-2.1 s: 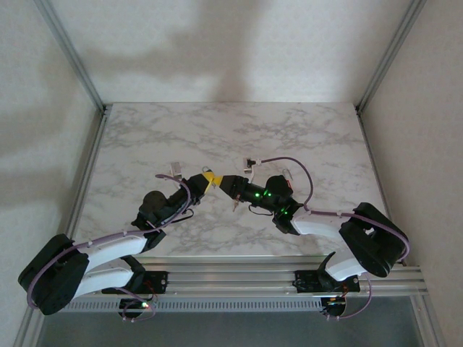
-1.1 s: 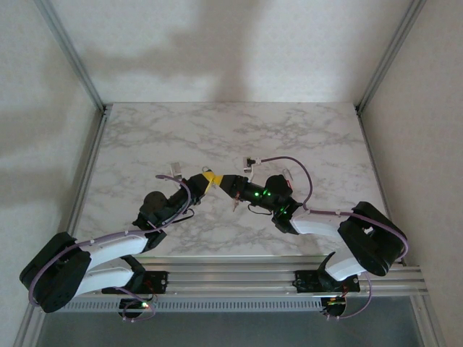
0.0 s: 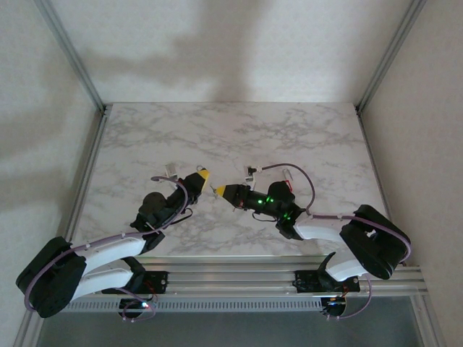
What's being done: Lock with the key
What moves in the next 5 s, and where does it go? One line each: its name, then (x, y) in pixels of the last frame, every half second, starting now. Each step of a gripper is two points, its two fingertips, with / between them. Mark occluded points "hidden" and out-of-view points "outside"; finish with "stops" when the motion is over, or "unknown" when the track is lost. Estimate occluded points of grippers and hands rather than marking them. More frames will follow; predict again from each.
small blue padlock: (202, 171) (194, 173) (187, 176) hidden hidden hidden (190, 185) stops
small silver keys: (214, 191) (226, 194) (238, 197) (241, 200) (243, 202) (241, 204) (231, 197) (207, 183) (198, 181) stops
robot's left gripper: (206, 172)/(206, 172) (195, 173)/(195, 173) (190, 183)/(190, 183) (191, 188)/(191, 188) (189, 189)/(190, 188) (185, 188)/(192, 183) (165, 156)/(186, 145) (145, 143)/(168, 130) (132, 143)/(155, 129) stops
robot's right gripper: (217, 190)/(217, 190) (229, 192)/(229, 192) (241, 197)/(241, 197) (244, 198)/(244, 198) (245, 202)/(245, 202) (244, 202)/(244, 202) (234, 197)/(234, 197) (209, 181)/(209, 181) (199, 179)/(199, 179) stops

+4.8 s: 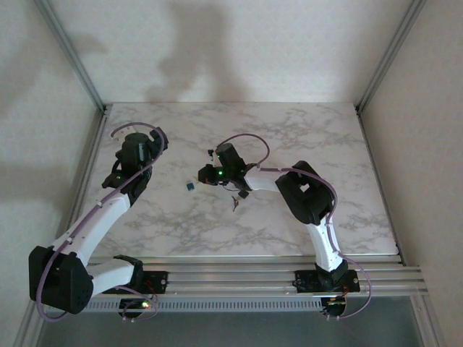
robot's left gripper: (131, 145)/(155, 131) (132, 146)/(156, 132) (133, 147)/(156, 133) (134, 147)/(157, 133) (141, 142)/(164, 128) (147, 143)/(171, 132) (151, 131)/(173, 120) (152, 141)/(176, 130) stops
robot's right gripper: (198, 178)/(198, 178) (198, 181)/(198, 181) (198, 181)/(199, 182) (197, 181)/(204, 183) (203, 173)/(222, 174) (217, 178)/(239, 178) (223, 182)/(245, 182) (226, 187)/(249, 188) (226, 190)/(248, 190) (233, 191)/(254, 193) (236, 193)/(252, 196)

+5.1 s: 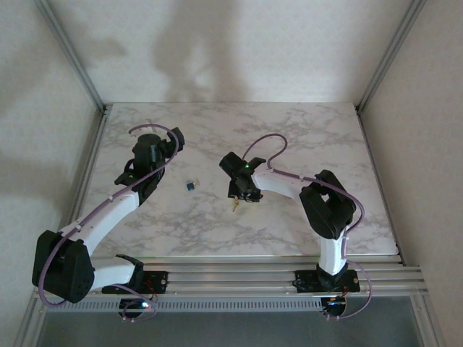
larger bunch of keys: (236, 202) (236, 202) (236, 202) (236, 202) (236, 202) (240, 198) (244, 196) (247, 194) (249, 194) (242, 195) (239, 193)
robot's left gripper: (150, 141)/(174, 130) (151, 142)/(175, 131) (152, 142)/(176, 132) (153, 142)/(176, 132) (153, 142)/(177, 132) (155, 143)/(179, 134) (155, 143)/(179, 133) (157, 142)/(180, 133) (158, 142)/(181, 132) (162, 143)/(185, 134) (183, 155)/(203, 144)
robot's right gripper: (236, 194)/(251, 197) (236, 195)/(249, 197) (239, 194)/(250, 196) (240, 194)/(250, 196) (240, 195)/(250, 196) (245, 190)/(255, 190) (246, 188)/(257, 189) (250, 186)/(260, 187) (251, 186)/(258, 187) (242, 186)/(248, 187) (236, 184)/(242, 185)

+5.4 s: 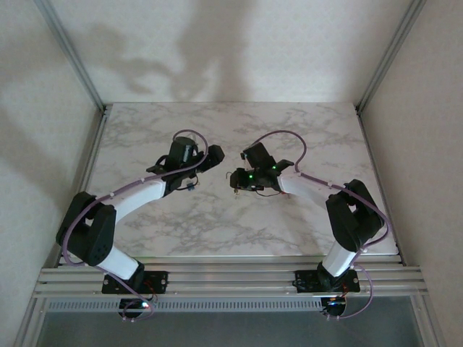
robot's left gripper: (202, 163)/(220, 153) (214, 171)/(228, 162) (220, 176)/(230, 169) (224, 174)/(229, 170) (226, 173)/(227, 172) stops
robot's right gripper: (233, 183)/(238, 184) (232, 183)/(237, 184) (230, 184)/(236, 185) (229, 185)/(234, 185) (229, 185)/(234, 186) (229, 185)/(234, 186) (227, 186)/(235, 186) (224, 187)/(234, 188) (224, 187)/(231, 187) (225, 187)/(229, 187) (225, 188)/(227, 188)

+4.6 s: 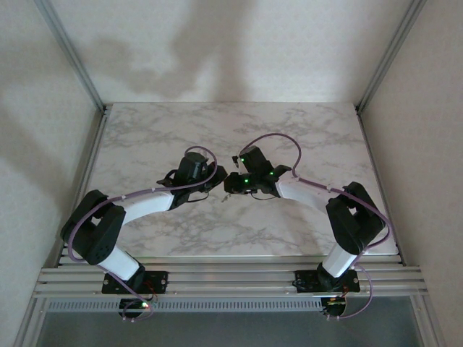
black padlock: hidden hidden (223, 182) (220, 183) (217, 183) (214, 185) stops
larger bunch of keys: (227, 196) (229, 196) (225, 194) (223, 196) (221, 197) (219, 199) stops
robot's left gripper: (226, 173)/(226, 173) (224, 173)/(224, 173) (217, 170)/(220, 168) (201, 170)/(218, 160) (174, 165)/(190, 154) (176, 166)/(192, 157) (184, 175)/(200, 168) (192, 180)/(206, 175) stops
robot's right gripper: (226, 187)/(228, 187) (224, 188)/(226, 188) (221, 186)/(223, 186) (220, 188)/(222, 188) (217, 189)/(218, 189) (213, 190)/(214, 190) (211, 191)/(212, 191) stops

